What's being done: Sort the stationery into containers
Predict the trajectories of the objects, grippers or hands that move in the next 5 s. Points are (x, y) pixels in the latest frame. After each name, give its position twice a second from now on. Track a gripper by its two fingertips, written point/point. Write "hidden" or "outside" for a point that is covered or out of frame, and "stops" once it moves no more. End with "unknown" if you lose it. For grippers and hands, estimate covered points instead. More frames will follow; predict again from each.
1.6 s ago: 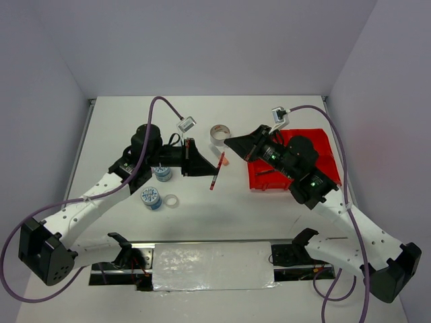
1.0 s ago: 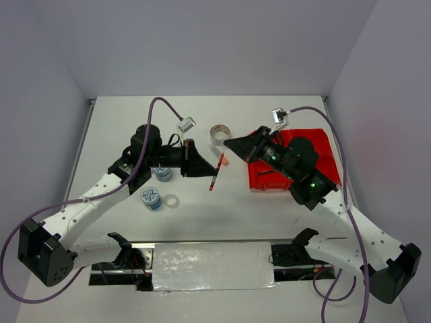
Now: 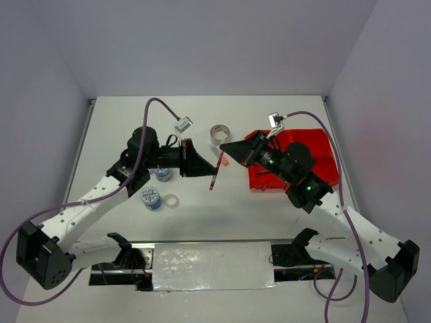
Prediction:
red pen: (217, 170) (216, 169) (215, 166) (213, 160) (211, 154) (212, 152) (212, 153) (212, 154) (212, 153) (210, 156) (200, 156)
clear pen cap: (223, 146) (222, 145) (220, 143) (217, 137) (214, 132) (214, 129) (213, 130) (213, 131) (214, 128) (206, 162) (188, 184)
robot's left gripper: (217, 172)/(217, 172) (216, 168)/(216, 168) (216, 166)/(216, 166) (212, 163)/(212, 163) (211, 156)/(211, 156) (212, 153)/(212, 153) (218, 156)/(218, 157) (218, 157)/(219, 158) (219, 155)/(219, 157) (217, 159)/(217, 160) (208, 157)/(209, 158)
robot's right gripper: (221, 145)/(222, 145) (220, 144)/(221, 144) (219, 144)/(219, 144) (215, 141)/(215, 141) (207, 141)/(208, 140) (206, 142)/(207, 141) (205, 143)/(206, 143) (204, 144)/(207, 142) (202, 144)/(208, 137) (200, 142)/(207, 136) (215, 137)/(224, 132)

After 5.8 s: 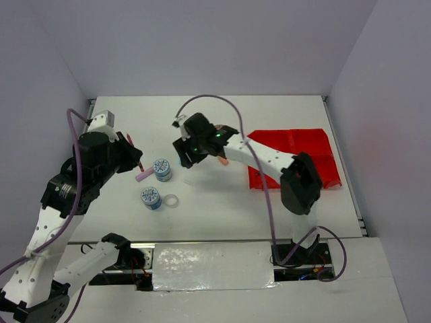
red pen: (135, 152) (136, 157) (142, 159) (156, 161) (182, 168) (205, 175) (214, 176) (215, 174) stops
clear pen cap: (188, 182) (188, 182) hidden (209, 173) (216, 159) (225, 141) (226, 137) (223, 141) stops
robot's left gripper: (138, 152)/(141, 151) (141, 156)/(143, 156) (148, 158)/(150, 158) (161, 161)/(163, 161) (201, 176)/(201, 177) (219, 181)/(219, 182) (221, 177)/(221, 178) stops
robot's right gripper: (183, 164)/(193, 157) (180, 182)/(187, 173) (185, 188)/(189, 182) (195, 182)/(195, 182) (247, 131)/(247, 131) (233, 131)/(233, 131) (223, 139)/(223, 139) stops

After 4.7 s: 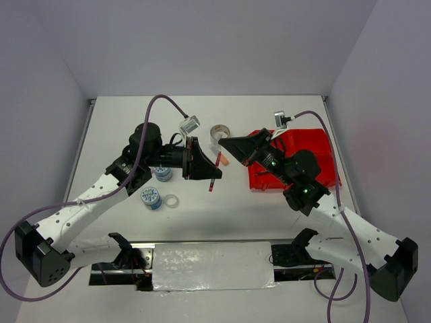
red pen: (215, 172) (214, 172) (213, 172) (213, 171) (212, 170) (211, 168) (209, 165) (208, 163) (206, 160) (182, 154) (179, 169)
clear pen cap: (220, 142) (220, 141) (220, 140) (220, 140) (218, 141) (214, 141) (213, 140) (218, 167) (228, 196) (259, 221) (259, 221)
robot's left gripper: (222, 174)/(222, 175) (221, 175)/(221, 176) (220, 175)/(220, 176) (219, 173)/(220, 174) (219, 172)/(220, 173) (217, 169)/(217, 171) (216, 166)/(217, 167) (215, 166)/(216, 167) (213, 161)/(214, 163) (186, 153)/(187, 154) (182, 169)/(184, 170)
robot's right gripper: (220, 138)/(220, 138) (221, 136)/(221, 136) (221, 135)/(221, 135) (221, 136)/(221, 136) (220, 137)/(220, 137) (218, 141)/(218, 141) (215, 143)/(215, 143) (214, 143)/(214, 143) (217, 140)/(217, 140) (221, 138)/(233, 141) (254, 203)/(270, 209)

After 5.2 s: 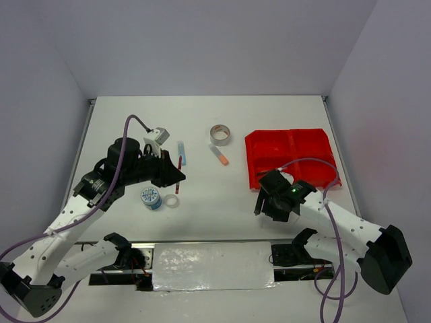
red pen: (178, 174) (183, 176) (175, 166) (152, 158) (144, 161) (146, 163) (152, 165) (148, 169) stops
clear pen cap: (259, 221) (259, 221) (219, 207) (196, 172) (206, 181) (208, 180) (208, 180) (208, 180) (208, 180) (210, 178) (211, 177)
robot's left gripper: (183, 175)/(185, 176) (188, 177)/(189, 178) (181, 167)/(183, 168) (154, 156)/(156, 156) (149, 159)/(151, 159) (151, 162)/(153, 162) (158, 163)/(160, 164) (154, 168)/(156, 168) stops
robot's right gripper: (257, 213)/(273, 218) (255, 221)/(266, 223) (223, 210)/(225, 210) (201, 178)/(202, 179) (203, 175)/(211, 186) (202, 149)/(219, 152) (205, 180)/(213, 162) (201, 182)/(204, 167) (203, 184)/(205, 171) (207, 180)/(209, 173) (206, 178)/(209, 174)

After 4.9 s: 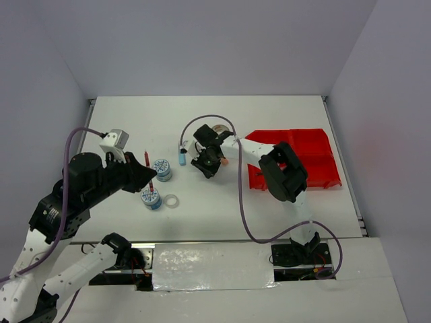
red pen: (149, 172) (150, 172) (152, 174) (153, 175) (156, 175) (165, 176) (186, 180) (195, 182) stops
clear pen cap: (211, 177) (213, 178) (213, 178) (213, 178) (212, 178) (212, 171) (216, 149) (209, 145) (200, 149) stops
robot's left gripper: (155, 170)/(157, 171) (156, 171)/(158, 172) (158, 173)/(160, 173) (159, 174)/(161, 175) (161, 173)/(163, 174) (170, 175)/(172, 175) (192, 181)/(193, 182) (203, 184)/(203, 185) stops
robot's right gripper: (207, 177)/(208, 175) (206, 175)/(211, 170) (210, 180)/(214, 174) (209, 180)/(213, 174) (210, 177)/(211, 175) (218, 172)/(218, 172) (230, 138)/(230, 138) (210, 140)/(210, 140) (201, 146)/(201, 146) stops

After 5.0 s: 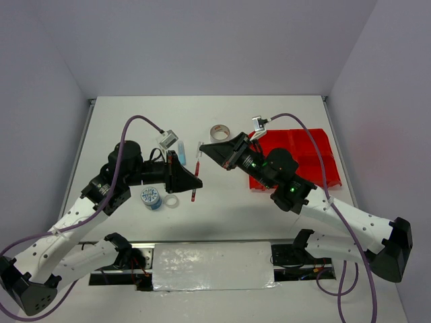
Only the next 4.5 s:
red pen: (195, 181) (195, 181) (195, 179) (194, 178) (194, 177) (195, 176) (196, 175) (193, 174) (192, 171) (191, 167)
clear pen cap: (200, 149) (199, 150) (197, 151) (197, 152) (197, 152) (198, 151) (197, 150) (196, 149) (194, 147) (191, 144)
robot's left gripper: (202, 183)/(202, 184) (202, 182)/(202, 183) (201, 180)/(202, 182) (200, 178)/(201, 179) (200, 179)/(201, 181) (201, 177)/(202, 178) (202, 176)/(203, 177) (199, 174)/(200, 175) (197, 172)/(198, 173) (198, 167)/(199, 169)
robot's right gripper: (201, 146)/(201, 146) (200, 147)/(200, 147) (199, 147)/(199, 147) (198, 148)/(198, 148) (197, 150)/(197, 150) (199, 148)/(199, 148) (199, 147)/(199, 147) (197, 147)/(197, 147) (194, 146)/(194, 146) (191, 141)/(191, 141)

